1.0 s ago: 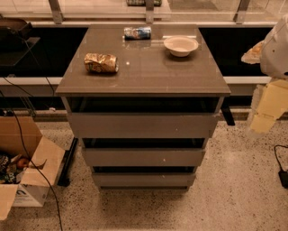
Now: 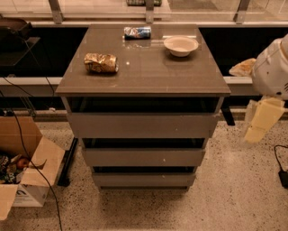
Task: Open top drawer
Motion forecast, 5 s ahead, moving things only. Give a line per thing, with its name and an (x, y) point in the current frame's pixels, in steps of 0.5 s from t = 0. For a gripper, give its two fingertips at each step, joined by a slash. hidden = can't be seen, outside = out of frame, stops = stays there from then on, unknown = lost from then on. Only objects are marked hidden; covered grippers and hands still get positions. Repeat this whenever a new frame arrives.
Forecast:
gray top drawer: (143, 119) (143, 119) (143, 119) (143, 119) (143, 119) (143, 119) (143, 119) (143, 120) (143, 122) (143, 125) (143, 126)
robot gripper with yellow fingers: (230, 72)/(247, 143) (215, 78)/(228, 146) (201, 84)/(209, 150) (190, 91)/(195, 154) (189, 101)/(190, 156) (189, 105)/(188, 153) (185, 107)/(184, 147) (182, 110)/(180, 140) (181, 115)/(180, 129) (181, 118)/(181, 136) (182, 111)/(181, 147)

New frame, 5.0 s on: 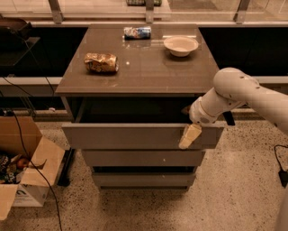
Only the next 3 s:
gray top drawer: (143, 126) (143, 126) (143, 130) (143, 135) (143, 141) stops
robot gripper with yellow fingers: (182, 111)/(181, 147) (183, 115)/(185, 152) (184, 125)/(187, 156) (187, 137)/(189, 159) (189, 149)/(190, 161) (186, 149)/(187, 169) (184, 148)/(184, 176)

